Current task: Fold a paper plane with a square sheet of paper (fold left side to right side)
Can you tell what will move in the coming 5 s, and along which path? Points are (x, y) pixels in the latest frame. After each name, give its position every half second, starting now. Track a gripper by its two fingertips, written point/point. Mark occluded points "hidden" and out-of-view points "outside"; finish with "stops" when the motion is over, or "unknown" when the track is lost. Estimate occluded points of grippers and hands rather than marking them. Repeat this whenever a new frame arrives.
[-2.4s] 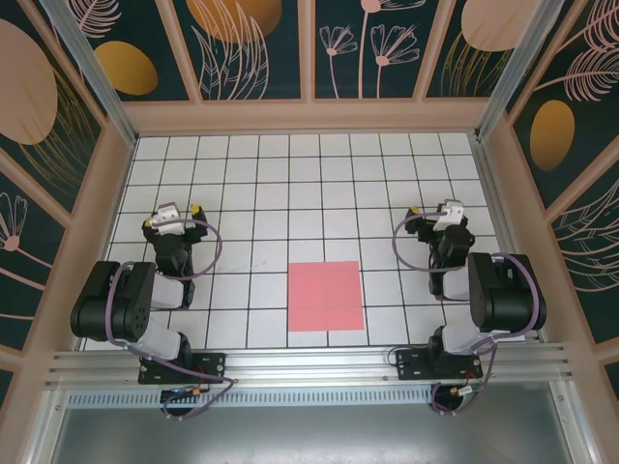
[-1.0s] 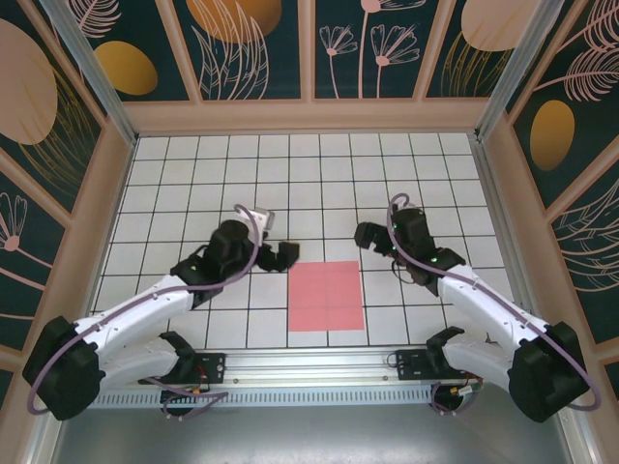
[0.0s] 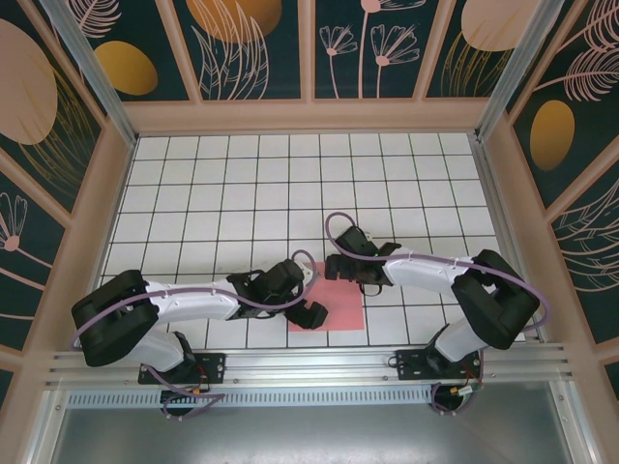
pink square paper: (326, 296) (325, 296) (319, 297) (330, 284) (355, 246) (340, 192) (325, 190) (323, 213) (321, 235) stops
robot's left gripper: (298, 298)/(323, 315) (298, 298)/(323, 315) (299, 298)/(324, 314) (281, 264)/(308, 274) (271, 236)/(296, 238) (294, 186)/(308, 196) (306, 185)/(311, 192) (307, 210)/(308, 210) (300, 239)/(300, 239) stops
robot's right gripper: (333, 270)/(366, 272) (327, 277)/(357, 277) (323, 285)/(340, 286) (337, 276)/(344, 277) (349, 233)/(352, 234) (343, 184)/(343, 181) (334, 180)/(333, 177) (347, 177)/(359, 177) (357, 220)/(376, 225) (343, 234)/(355, 237) (336, 235)/(347, 237)

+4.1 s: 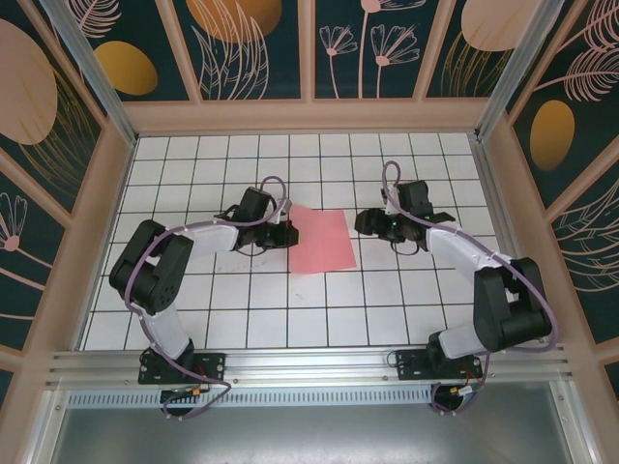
pink square paper: (321, 240) (321, 239) (321, 238) (326, 237) (330, 236) stops
robot's left gripper: (298, 240)/(299, 239) (298, 237)/(298, 237) (297, 236)/(305, 236) (311, 230)/(322, 228) (320, 233)/(331, 231) (320, 232)/(331, 229) (320, 232)/(332, 229) (303, 226)/(320, 224) (311, 229)/(326, 227) stops
robot's right gripper: (357, 224)/(374, 229) (339, 233)/(350, 236) (336, 235)/(347, 237) (335, 234)/(345, 237) (341, 228)/(351, 233) (337, 219)/(345, 225) (336, 228)/(336, 229) (343, 221)/(343, 222) (345, 227)/(345, 228) (345, 230)/(352, 233) (368, 223)/(378, 227)

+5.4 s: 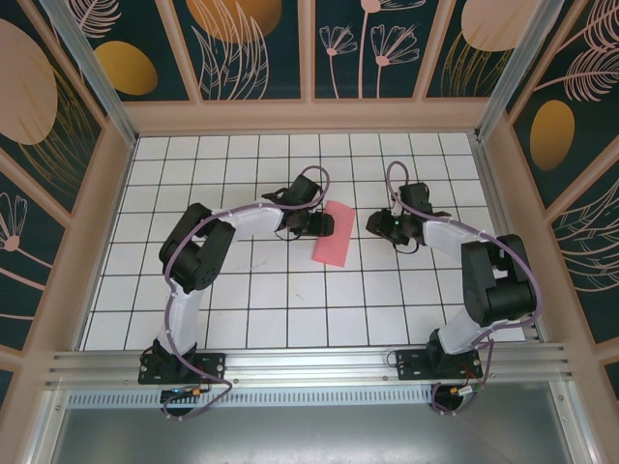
robot's left gripper: (314, 230)/(329, 230) (314, 230)/(330, 230) (314, 230)/(330, 231) (314, 230)/(331, 231) (314, 230)/(330, 231) (314, 230)/(330, 231) (314, 230)/(330, 231) (314, 230)/(331, 231) (314, 219)/(332, 220) (329, 228)/(341, 228) (322, 238)/(334, 238)
robot's right gripper: (370, 226)/(380, 231) (370, 229)/(380, 234) (369, 230)/(380, 235) (369, 231)/(379, 236) (365, 229)/(375, 233) (357, 228)/(366, 233) (348, 229)/(349, 229) stops

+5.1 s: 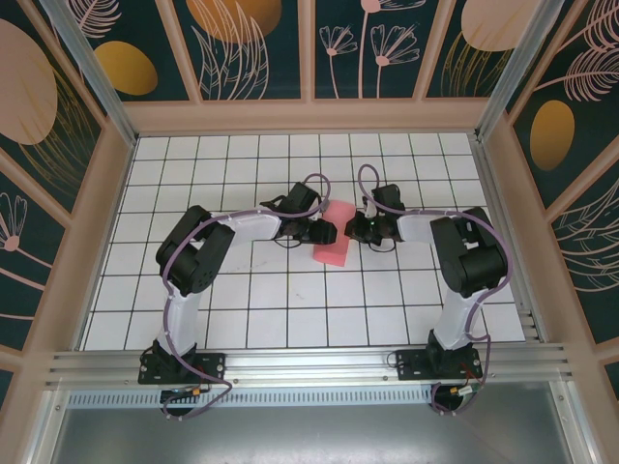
robot's left gripper: (322, 238)/(333, 238) (322, 238)/(333, 238) (322, 238)/(334, 238) (321, 241)/(332, 242) (320, 254)/(329, 258) (314, 265)/(325, 268) (319, 243)/(330, 245) (318, 248)/(328, 250) stops
robot's right gripper: (346, 233)/(347, 233) (342, 217)/(343, 217) (326, 212)/(327, 212) (327, 216)/(328, 216) (327, 216)/(328, 216) (327, 216)/(327, 216) (327, 216)/(327, 216) (328, 213)/(329, 213) (315, 223)/(315, 223) (317, 222)/(318, 222) (319, 219)/(320, 220)

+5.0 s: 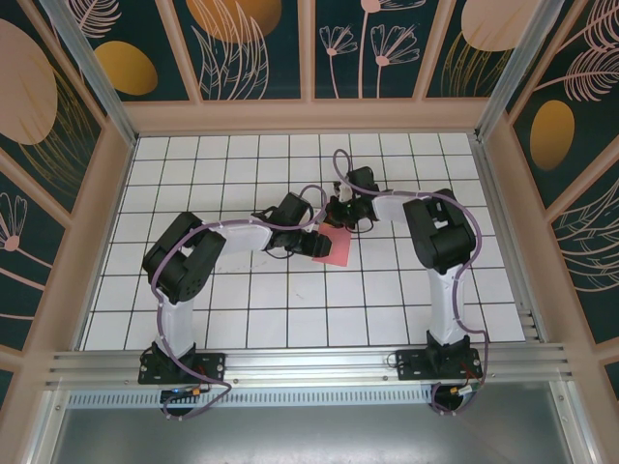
robot's right gripper: (319, 219)/(320, 220) (324, 205)/(324, 205) (329, 195)/(330, 195) (334, 209)/(334, 209) (350, 199)/(352, 200) (324, 217)/(324, 217) (319, 225)/(320, 225) (319, 219)/(320, 220) (323, 206)/(323, 206) (331, 191)/(333, 192) (349, 193)/(359, 197)

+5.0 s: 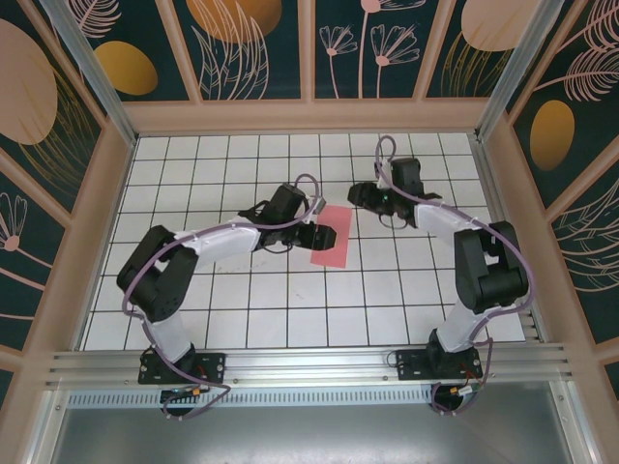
robot's left gripper: (318, 238)/(334, 240) (297, 222)/(318, 227) (292, 225)/(313, 230) (290, 226)/(312, 231) (288, 229)/(307, 237) (304, 248)/(324, 261) (322, 248)/(345, 264) (326, 248)/(343, 259) (332, 253)/(334, 255) (335, 255)/(336, 256) (335, 249)/(336, 249)
robot's right gripper: (349, 195)/(359, 199) (347, 213)/(356, 219) (344, 207)/(354, 214) (343, 208)/(349, 213) (339, 218)/(345, 223) (334, 222)/(340, 228) (332, 222)/(338, 227) (331, 222)/(337, 227) (332, 224)/(338, 229) (336, 212)/(348, 221) (360, 238)/(362, 240)

